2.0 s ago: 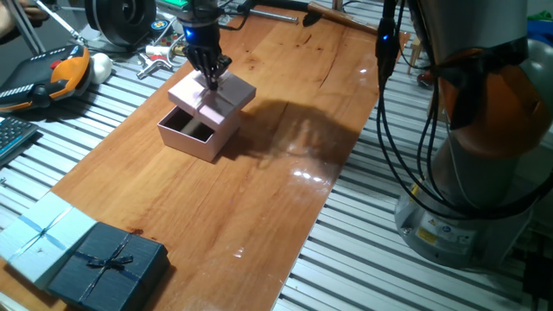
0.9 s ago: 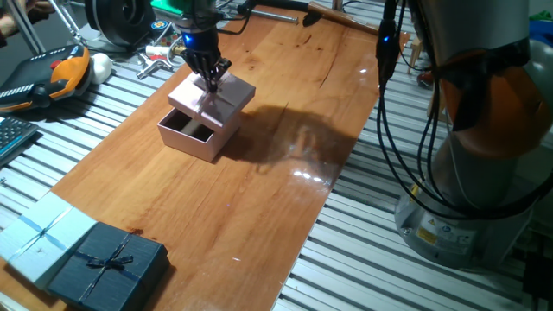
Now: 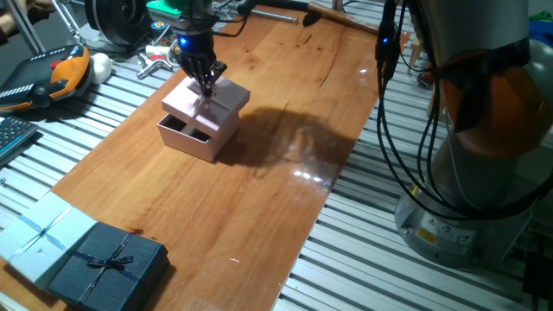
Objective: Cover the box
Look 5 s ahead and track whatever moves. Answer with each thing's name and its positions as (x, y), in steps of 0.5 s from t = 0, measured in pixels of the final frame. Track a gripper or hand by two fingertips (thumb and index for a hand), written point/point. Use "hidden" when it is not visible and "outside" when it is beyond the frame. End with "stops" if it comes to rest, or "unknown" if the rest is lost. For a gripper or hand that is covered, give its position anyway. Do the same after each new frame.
pink box lid with ribbon: (206, 102) (200, 109) (200, 111) (200, 110) (200, 110) (199, 110) (198, 111) stops
gripper: (207, 92)/(208, 93) (201, 99)/(202, 99) (200, 102)/(201, 102) (199, 105)/(200, 105) (199, 103)/(200, 103) (199, 101)/(200, 101) (197, 101)/(198, 101) stops

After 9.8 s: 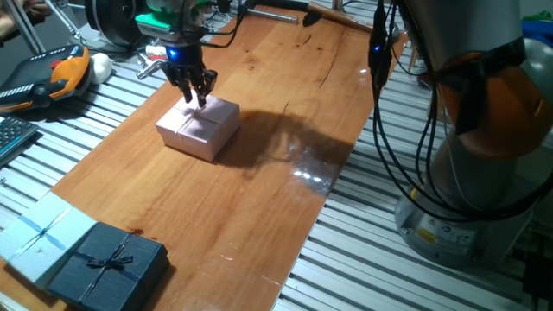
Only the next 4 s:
human hand: (46, 10)/(53, 13) (43, 7)/(49, 10) (41, 4)/(48, 7) (40, 3)/(46, 5) (36, 1)/(42, 3) outside (1, 131)/(7, 126) (1, 132)/(8, 128) outside
gripper: (189, 99)/(202, 103) (198, 100)/(198, 100) (202, 99)/(202, 99) (203, 97)/(203, 97) (202, 90)/(202, 90) (205, 87)/(205, 87) (206, 83)/(206, 83) stops

